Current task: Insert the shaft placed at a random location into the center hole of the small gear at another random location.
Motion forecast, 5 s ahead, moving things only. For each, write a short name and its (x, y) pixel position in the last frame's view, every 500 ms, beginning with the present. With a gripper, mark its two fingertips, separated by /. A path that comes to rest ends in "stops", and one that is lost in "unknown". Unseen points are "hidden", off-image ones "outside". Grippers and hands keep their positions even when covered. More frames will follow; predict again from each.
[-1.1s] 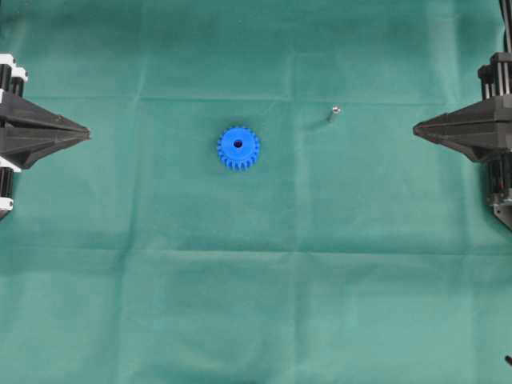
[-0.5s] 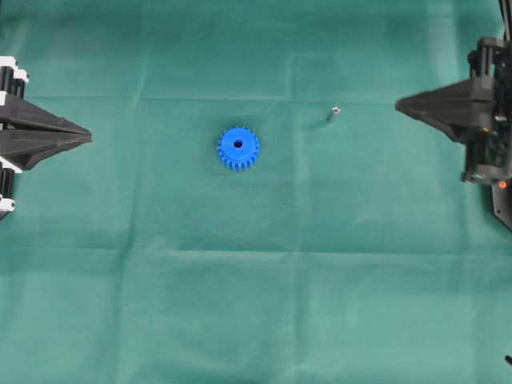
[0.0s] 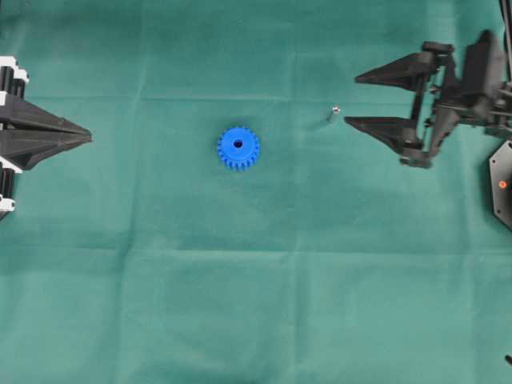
small metal shaft: (334, 114) (334, 114) (334, 113) (334, 111) (334, 108) (332, 99) (309, 107) (264, 124) (239, 135) (237, 137) (236, 138)
robot's right gripper: (343, 120)/(352, 73) (323, 124)/(335, 85) (323, 122)/(334, 90) (327, 109)/(329, 103) (327, 100)/(329, 93) (328, 94)/(330, 87) (306, 101)/(308, 94) (249, 121)/(250, 114) (227, 132)/(228, 125) (226, 134)/(227, 127) (226, 137)/(227, 130)

